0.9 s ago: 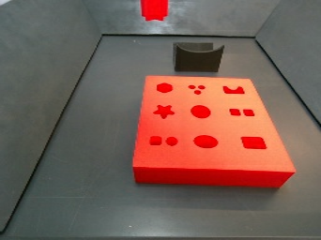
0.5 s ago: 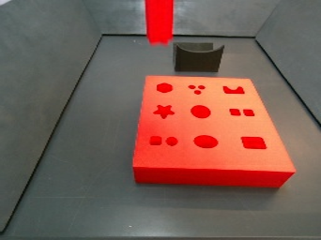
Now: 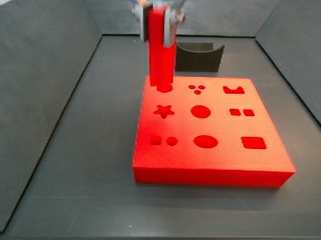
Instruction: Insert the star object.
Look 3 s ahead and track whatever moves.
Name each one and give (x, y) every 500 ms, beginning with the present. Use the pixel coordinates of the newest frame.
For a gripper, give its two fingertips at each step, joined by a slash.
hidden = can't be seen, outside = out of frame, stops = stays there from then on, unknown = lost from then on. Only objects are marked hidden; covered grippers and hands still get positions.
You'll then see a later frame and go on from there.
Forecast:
red star peg: (162, 48) (173, 68) (173, 81) (168, 85) (164, 87) (166, 89) (162, 96)
gripper: (170, 43)/(144, 38) (179, 65)/(157, 58) (178, 87)/(159, 78) (167, 82)/(149, 73) (167, 87)/(150, 77) (171, 88)/(154, 78) (165, 95)/(148, 85)

